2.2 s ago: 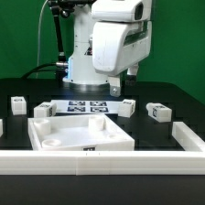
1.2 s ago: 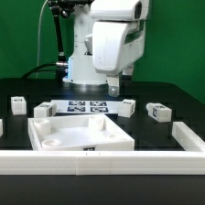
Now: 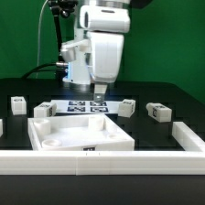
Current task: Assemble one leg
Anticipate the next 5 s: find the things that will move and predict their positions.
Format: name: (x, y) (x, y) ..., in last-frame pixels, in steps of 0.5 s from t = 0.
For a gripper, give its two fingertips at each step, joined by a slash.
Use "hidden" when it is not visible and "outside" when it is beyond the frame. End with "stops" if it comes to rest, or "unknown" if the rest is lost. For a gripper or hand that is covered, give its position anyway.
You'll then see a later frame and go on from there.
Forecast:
white square tabletop: (78, 135) (78, 135) (78, 135) (77, 135) (75, 136) (79, 136) (100, 136) (123, 136) (134, 137) (144, 138) (144, 138)
gripper: (94, 102)/(90, 94) (77, 115)/(75, 105) (76, 127)/(71, 115) (73, 132)/(69, 120) (71, 127)/(70, 125) (71, 126)/(70, 125) (97, 126)/(97, 125) (119, 127)/(118, 126) (132, 127)/(132, 126) (136, 129)/(136, 128) (138, 133)/(134, 125)

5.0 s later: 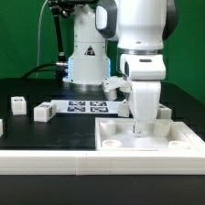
gripper: (138, 133)/(134, 125) (138, 134)/(133, 123) (141, 114)/(138, 106) (140, 111)/(142, 104) (146, 110)/(163, 105) (155, 110)/(180, 106) (160, 109)/(188, 107) (158, 109)/(185, 106) (158, 108)/(185, 105) (154, 113)/(179, 112) (147, 115)/(172, 114)

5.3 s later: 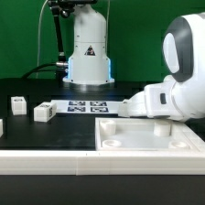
white table leg with tags: hidden hidden (155, 82) (158, 88) (160, 88) (168, 82) (174, 82) (183, 88) (178, 98) (183, 103) (187, 107)
gripper: (153, 115)/(168, 114) (155, 115)/(166, 114) (153, 96)/(164, 95) (154, 89)/(166, 88) (155, 86)/(167, 85) (163, 79)/(176, 78) (170, 77)/(184, 76) (179, 81)/(193, 80) (175, 93)/(189, 92) (179, 95)/(194, 94) (182, 99)/(197, 97)

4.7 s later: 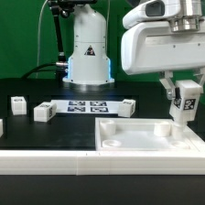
white table leg with tags: (185, 105) (187, 110) (185, 119) (185, 123) stops
gripper: (178, 98)/(193, 96) (180, 103)/(196, 101) (177, 116)/(193, 114) (176, 119)/(192, 117) (168, 120)/(201, 115) (167, 119)/(202, 115) (167, 115)/(202, 110) (165, 112)/(201, 105) (174, 114)/(196, 110) (177, 113)/(194, 111) (175, 111)/(194, 111)

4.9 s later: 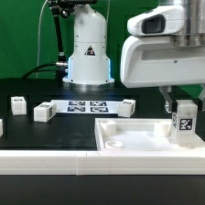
gripper: (176, 111)/(194, 110) (174, 110)/(192, 111) (177, 109)/(192, 112) (176, 109)/(193, 112) (166, 108)/outside (171, 111)/outside (170, 114)/(203, 111) (173, 114)/(192, 112) (175, 112)/(191, 110) (174, 114)/(193, 114) (175, 114)/(192, 116)

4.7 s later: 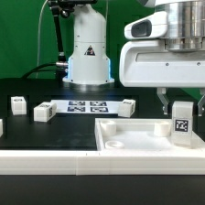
gripper: (174, 114)/(193, 115) (177, 113)/(192, 116) (174, 112)/(198, 118) (171, 113)/outside (172, 109)/outside (166, 113)/(203, 111) (163, 116)/(197, 111) (173, 114)/(189, 113) (174, 114)/(193, 114) (175, 114)/(194, 116) (181, 113)/(195, 117)

